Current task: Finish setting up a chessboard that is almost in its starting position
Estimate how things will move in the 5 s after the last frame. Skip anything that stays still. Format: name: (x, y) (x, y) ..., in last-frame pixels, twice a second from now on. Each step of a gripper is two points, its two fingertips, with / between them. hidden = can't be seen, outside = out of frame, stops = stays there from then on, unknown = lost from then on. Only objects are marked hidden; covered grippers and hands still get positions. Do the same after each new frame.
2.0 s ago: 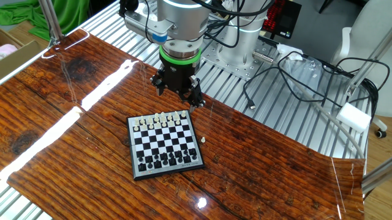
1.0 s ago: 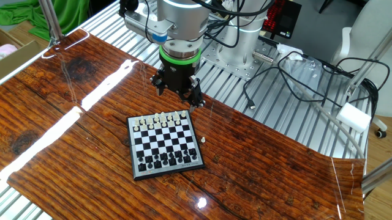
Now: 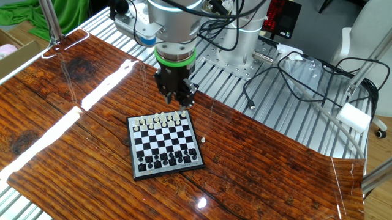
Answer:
gripper: (184, 109)/(170, 101) (178, 107)/(176, 106) (178, 106)/(178, 106) (177, 107)/(177, 107) (177, 107)/(177, 107) (178, 107)/(178, 107) (178, 108)/(178, 108) (178, 107)/(178, 107) (178, 108)/(178, 108) (184, 103)/(184, 103) (192, 100)/(192, 100)

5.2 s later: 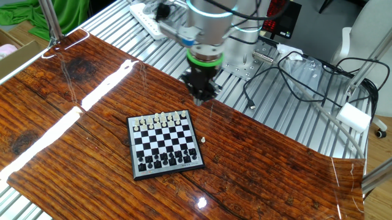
gripper: (203, 103)/(203, 103) (212, 110)/(212, 110) (214, 120)/(214, 120) (213, 125)/(213, 125) (213, 125)/(213, 125) (212, 124)/(212, 124) (212, 125)/(212, 125) (212, 125)/(212, 125) (213, 124)/(213, 124) (213, 124)/(213, 124) (212, 127)/(212, 127)

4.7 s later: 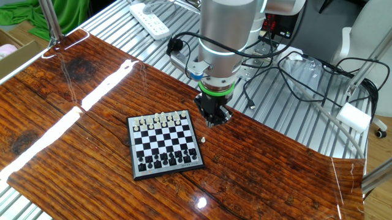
gripper: (213, 124)/(213, 124) (211, 132)/(211, 132) (207, 136)/(207, 136) (208, 135)/(208, 135) (210, 141)/(210, 141) (209, 143)/(209, 143) stops

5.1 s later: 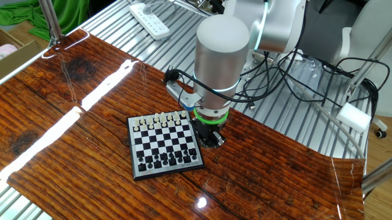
gripper: (208, 145)/(208, 145) (208, 145)/(208, 145) (208, 145)/(208, 145) (208, 145)/(208, 145) (208, 145)/(208, 145) (208, 144)/(208, 144) (210, 143)/(210, 143) (212, 138)/(212, 138) (212, 132)/(212, 132) (208, 133)/(208, 133) (208, 131)/(208, 131)

